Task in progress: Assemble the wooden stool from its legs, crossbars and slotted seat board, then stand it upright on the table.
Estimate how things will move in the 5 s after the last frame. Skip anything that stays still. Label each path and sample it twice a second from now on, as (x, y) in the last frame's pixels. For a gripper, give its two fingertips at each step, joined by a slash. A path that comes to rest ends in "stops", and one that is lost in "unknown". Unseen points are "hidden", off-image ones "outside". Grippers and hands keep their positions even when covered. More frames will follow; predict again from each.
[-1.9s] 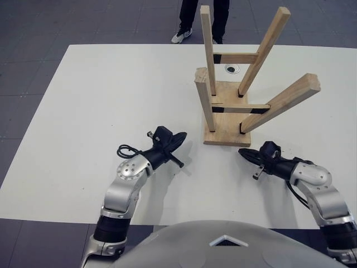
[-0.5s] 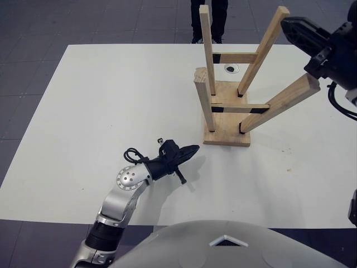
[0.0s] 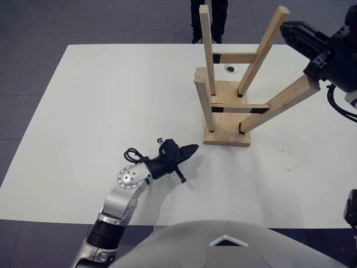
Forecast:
wooden stool: (241, 91) (241, 91) (247, 90) (248, 89) (248, 89) (248, 89) (249, 89) (244, 94) (241, 95) stops
left gripper: (197, 145)/(198, 147) (197, 143)/(198, 146) (197, 145)/(197, 147) (199, 146)/(199, 148) (170, 128)/(171, 130) (184, 119)/(185, 122) (201, 120)/(202, 122) (204, 134)/(204, 136) (199, 137)/(200, 138) (193, 132)/(194, 134) (186, 131)/(187, 133)
right gripper: (282, 23)/(280, 28) outside (259, 58)/(257, 63) (276, 35)/(273, 40) (332, 38)/(330, 42) (281, 106)/(279, 109) (265, 108)/(264, 111) (259, 98)/(258, 101) (279, 109)/(277, 111) (283, 134)/(281, 136) (249, 113)/(246, 116)

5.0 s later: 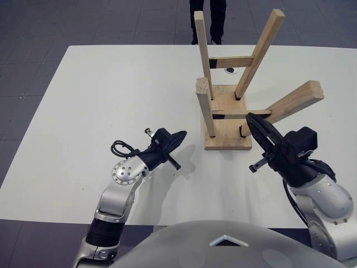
left gripper: (186, 131)/(187, 133) (185, 134)/(186, 136) (185, 134)/(186, 136) (184, 139)/(185, 141) (184, 140)/(185, 143) (185, 141)/(185, 143) (185, 141)/(185, 143) (184, 141)/(185, 143) (183, 143)/(184, 145) (178, 131)/(179, 134) (165, 99)/(167, 101)
right gripper: (249, 113)/(246, 116) (242, 100)/(239, 102) (267, 42)/(262, 45) (246, 121)/(243, 123) (247, 105)/(244, 107) (254, 65)/(250, 67) (251, 60)/(248, 62) (246, 79)/(243, 81) (250, 73)/(246, 74) (252, 82)/(249, 83) (270, 65)/(266, 67)

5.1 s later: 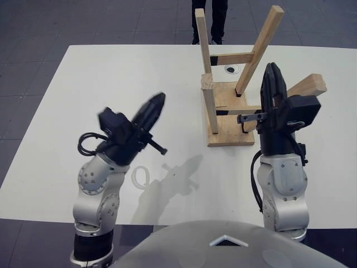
wooden stool: (242, 92) (242, 92) (242, 92) (244, 91) (246, 90) (247, 90) (239, 90) (219, 93) (219, 93) (220, 103) (228, 120)
left gripper: (163, 92)/(165, 95) outside (250, 18)/(252, 22) (256, 26)/(258, 30) (263, 34)/(264, 38) (267, 39)/(268, 43) outside (157, 113)/(159, 114) (184, 118)/(185, 121) (186, 139)/(187, 141) (191, 160)/(192, 162)
right gripper: (273, 62)/(269, 64) outside (314, 116)/(311, 116) (302, 118)/(299, 119) (290, 121)/(288, 122) (283, 123)/(280, 124) (266, 131)/(264, 132) (228, 147)/(227, 150) (239, 137)/(238, 140) (235, 144)/(234, 146) (243, 161)/(242, 163)

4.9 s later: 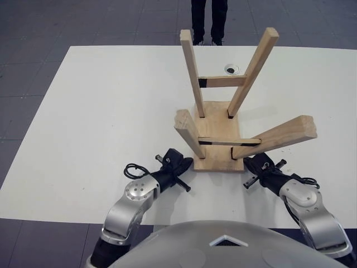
wooden stool: (229, 118) (224, 131) (223, 131) (222, 131) (222, 131) (215, 126) (215, 118) (215, 118) (215, 118) (215, 121) (215, 123)
left gripper: (192, 158)/(193, 160) (186, 169)/(186, 171) (160, 149)/(161, 152) (88, 89)/(90, 90) (70, 42)/(75, 44) (50, 33)/(55, 34) (106, 104)/(109, 105) (139, 126)/(141, 128) (152, 139)/(154, 141) (160, 146)/(161, 148) (168, 152)/(168, 155)
right gripper: (244, 157)/(243, 160) (239, 174)/(238, 176) (234, 186)/(233, 189) (236, 190)/(235, 193) (236, 183)/(235, 186) (201, 176)/(201, 178) (188, 164)/(187, 166) (225, 169)/(224, 172) (265, 152)/(264, 154) (258, 152)/(257, 154) (252, 152)/(251, 155)

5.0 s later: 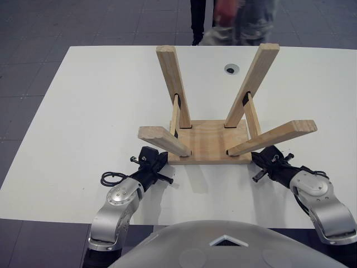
wooden stool: (215, 123) (217, 125) (219, 127) (218, 127) (218, 128) (214, 132) (216, 134) (209, 141) stops
left gripper: (168, 152)/(168, 155) (166, 159)/(167, 161) (165, 164)/(165, 167) (162, 166)/(162, 168) (162, 172)/(163, 175) (155, 174)/(155, 176) (161, 181)/(162, 184) (148, 172)/(148, 176) (152, 178)/(153, 182) (153, 181)/(154, 185) (154, 184)/(155, 187)
right gripper: (252, 152)/(251, 155) (257, 160)/(256, 163) (261, 168)/(260, 171) (261, 172)/(261, 175) (269, 173)/(269, 178) (266, 184)/(266, 189) (282, 171)/(281, 177) (272, 181)/(270, 187) (272, 178)/(270, 183) (271, 178)/(269, 184) (269, 180)/(267, 185)

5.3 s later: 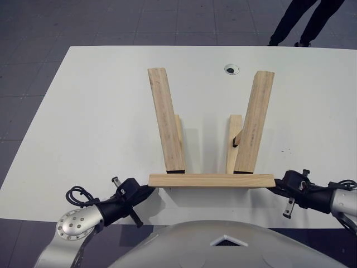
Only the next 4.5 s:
left gripper: (155, 185)/(156, 188) (157, 185)/(158, 187) (159, 185)/(160, 187) (158, 181)/(159, 185) (154, 180)/(155, 185) (150, 177)/(151, 182) (150, 178)/(151, 182) (154, 179)/(155, 182) stops
right gripper: (268, 181)/(266, 186) (263, 180)/(261, 185) (258, 179)/(257, 183) (258, 179)/(257, 182) (264, 175)/(262, 179) (266, 175)/(265, 180) (258, 179)/(257, 182) (252, 179)/(251, 182) (254, 180)/(253, 183) (258, 179)/(257, 182)

